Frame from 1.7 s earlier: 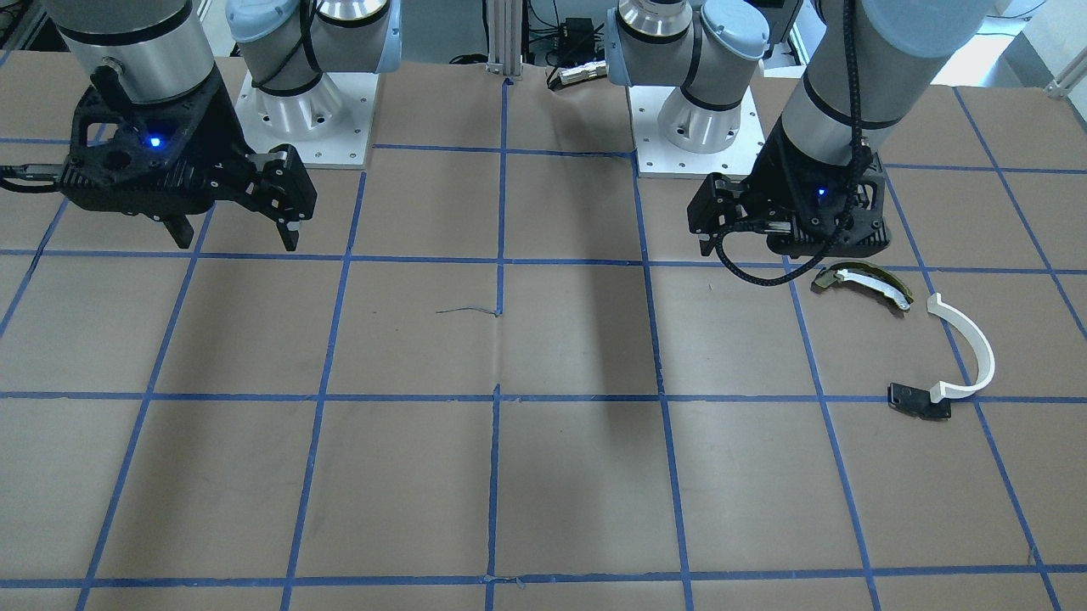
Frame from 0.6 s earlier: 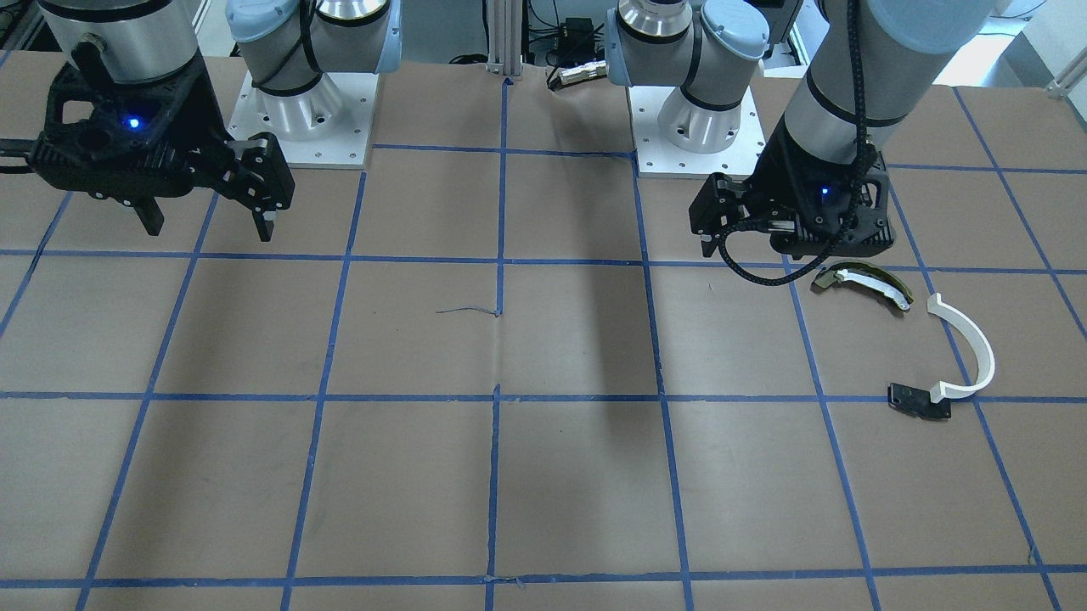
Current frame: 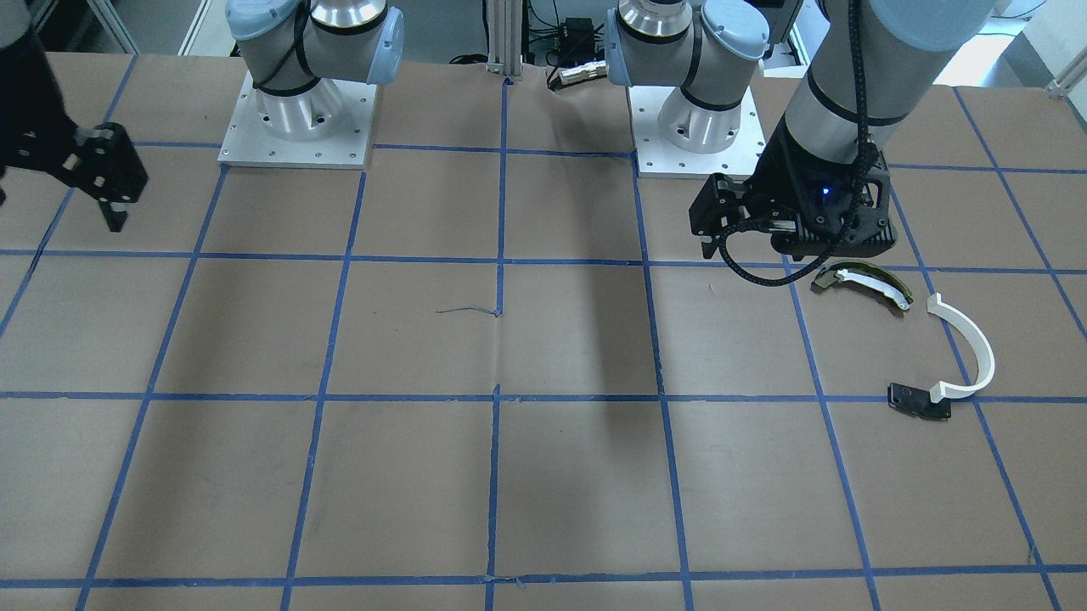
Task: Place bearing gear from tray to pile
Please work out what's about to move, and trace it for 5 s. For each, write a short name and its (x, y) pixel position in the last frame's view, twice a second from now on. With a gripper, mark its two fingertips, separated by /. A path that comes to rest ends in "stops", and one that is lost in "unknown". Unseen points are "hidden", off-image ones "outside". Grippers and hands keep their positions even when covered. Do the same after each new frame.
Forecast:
robot's right gripper: (114, 224)/(0, 206) outside outside outside outside outside outside outside outside outside (59, 219)/(34, 219)

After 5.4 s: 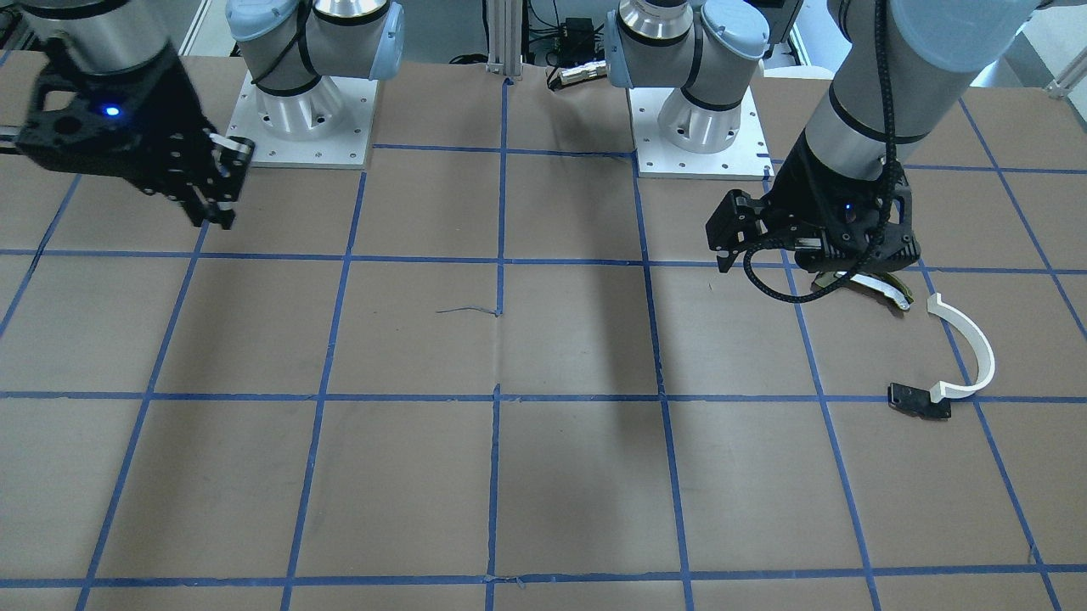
small black bearing gear: hidden (465, 304) (494, 333) (539, 379) (540, 380) (540, 380) hidden hidden hidden hidden hidden
robot's left gripper: (802, 267)/(722, 267) (801, 275)/(722, 276) (794, 287)/(717, 289) (784, 297)/(709, 299) (707, 315)/(635, 315) (610, 357)/(545, 352) (586, 375)/(526, 367) (576, 390)/(519, 381) (569, 393)/(524, 386) (553, 390)/(539, 388) (565, 391)/(551, 389)
robot's right gripper: (224, 224)/(201, 222) (427, 279)/(407, 278) (511, 333)/(490, 335) (524, 345)/(461, 354) (392, 335)/(308, 341) (175, 289)/(81, 298) outside outside outside outside outside

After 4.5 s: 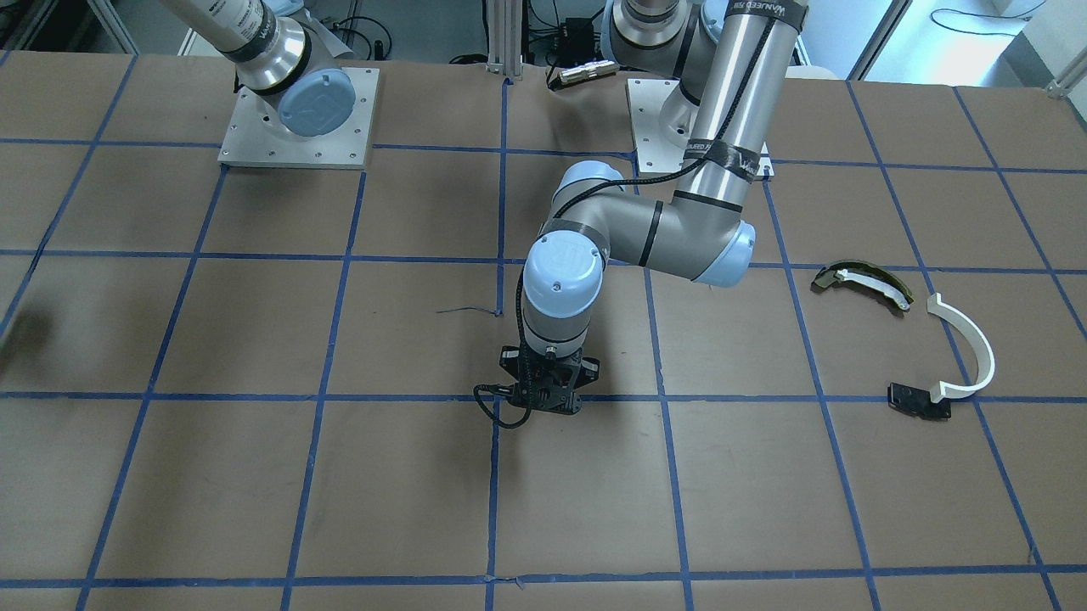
small black bearing gear: hidden hidden hidden hidden hidden hidden hidden hidden (423, 258) (484, 275) (503, 309)
robot's left gripper: (553, 390)/(539, 388) (568, 392)/(553, 389) (690, 404)/(675, 401) (826, 383)/(810, 381) (909, 355)/(895, 352) (926, 338)/(914, 336) (906, 351)/(896, 350) (896, 356)/(885, 355) (909, 357)/(871, 352) (921, 356)/(870, 349) (971, 351)/(912, 342)
robot's right gripper: outside outside outside outside outside outside outside (179, 219)/(160, 233) (389, 240)/(371, 251) (512, 273)/(496, 282) (525, 277)/(496, 292)

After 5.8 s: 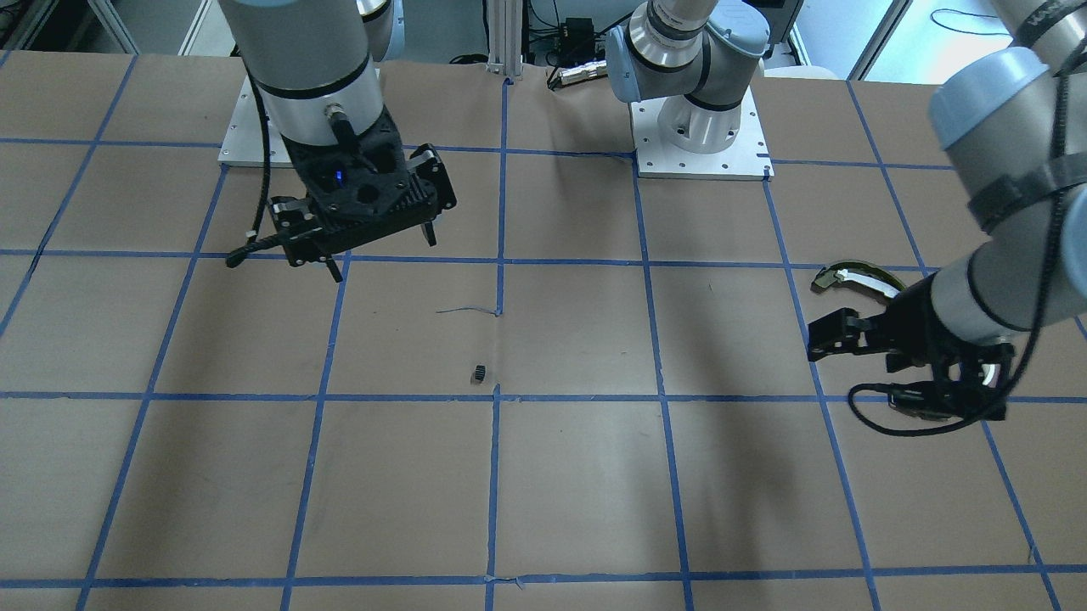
robot's left gripper: (882, 364)/(810, 354) (726, 368)/(653, 356) (606, 362)/(542, 353) (548, 365)/(486, 359) (519, 367)/(460, 362) (504, 367)/(468, 364) (491, 369)/(482, 368) (615, 397)/(606, 396) (854, 380)/(845, 379) (902, 351)/(894, 350) (890, 350)/(883, 349)
robot's right gripper: (425, 241)/(341, 272) (349, 231)/(252, 256) (318, 242)/(219, 263) (323, 282)/(225, 293) (325, 286)/(229, 295) (322, 290)/(226, 294) stops

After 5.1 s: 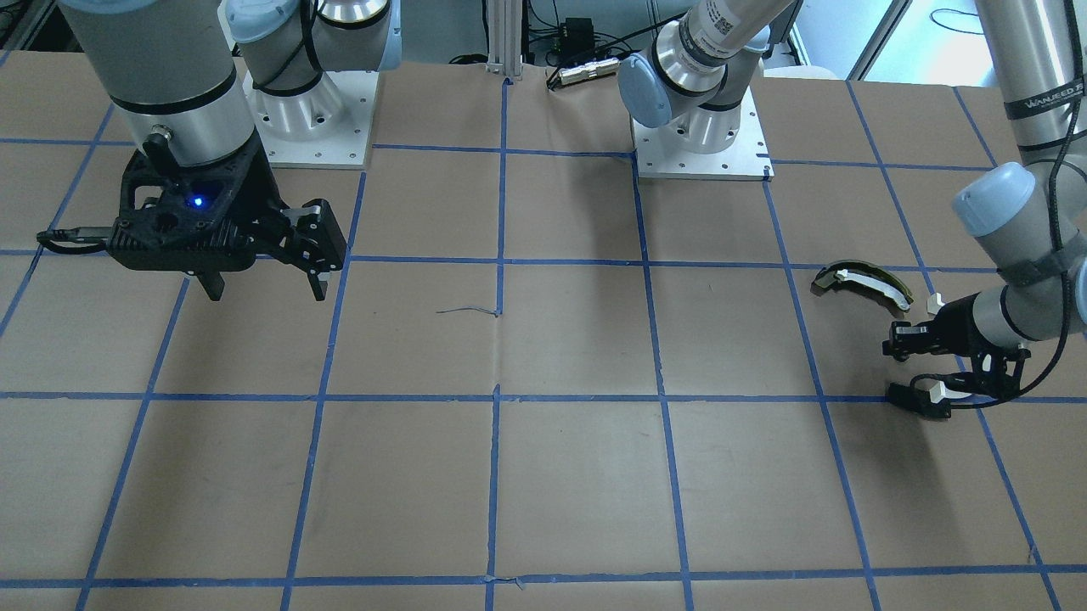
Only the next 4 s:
robot's left gripper: (889, 351)/(882, 349) (894, 342)/(887, 341) (901, 342)/(886, 340) (927, 341)/(883, 335) (962, 350)/(901, 342) (989, 347)/(908, 337) (873, 322)/(785, 317) (812, 275)/(729, 273) (798, 261)/(718, 259)

